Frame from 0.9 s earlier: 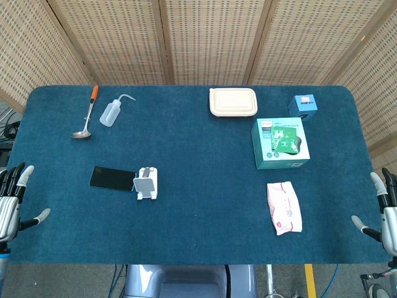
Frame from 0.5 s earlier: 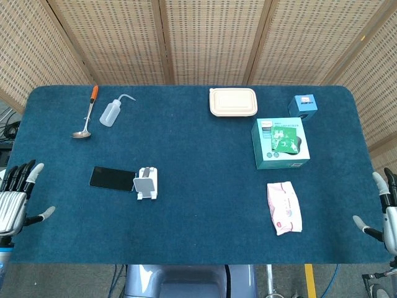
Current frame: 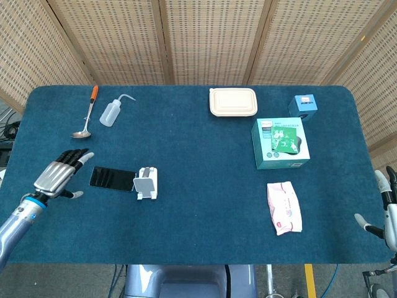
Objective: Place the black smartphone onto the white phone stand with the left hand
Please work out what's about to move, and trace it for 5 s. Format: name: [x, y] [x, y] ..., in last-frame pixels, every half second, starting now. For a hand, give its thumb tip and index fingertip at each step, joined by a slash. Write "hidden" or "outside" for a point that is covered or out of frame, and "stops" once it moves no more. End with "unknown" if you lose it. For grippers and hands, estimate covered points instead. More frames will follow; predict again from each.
black smartphone: [113, 179] [113, 179] [113, 179] [113, 179] [112, 180] [101, 173] [99, 167] [117, 173] [135, 175] [138, 179] [142, 182]
left hand: [82, 193]/[93, 154] [99, 196]/[113, 163] [105, 193]/[118, 163] [108, 192]/[120, 165] [108, 192]/[117, 168] [97, 186]/[105, 160] [93, 178]/[106, 155] [110, 178]/[130, 166] [122, 175]/[146, 165] [125, 179]/[150, 169] [129, 180]/[153, 172]
right hand: [356, 215]/[377, 171] [356, 214]/[377, 171] [357, 214]/[378, 170] [358, 214]/[380, 170] [359, 214]/[380, 169] [357, 214]/[379, 170] [357, 214]/[379, 170] [359, 215]/[381, 170] [363, 215]/[387, 170] [364, 215]/[390, 170] [365, 215]/[391, 170]

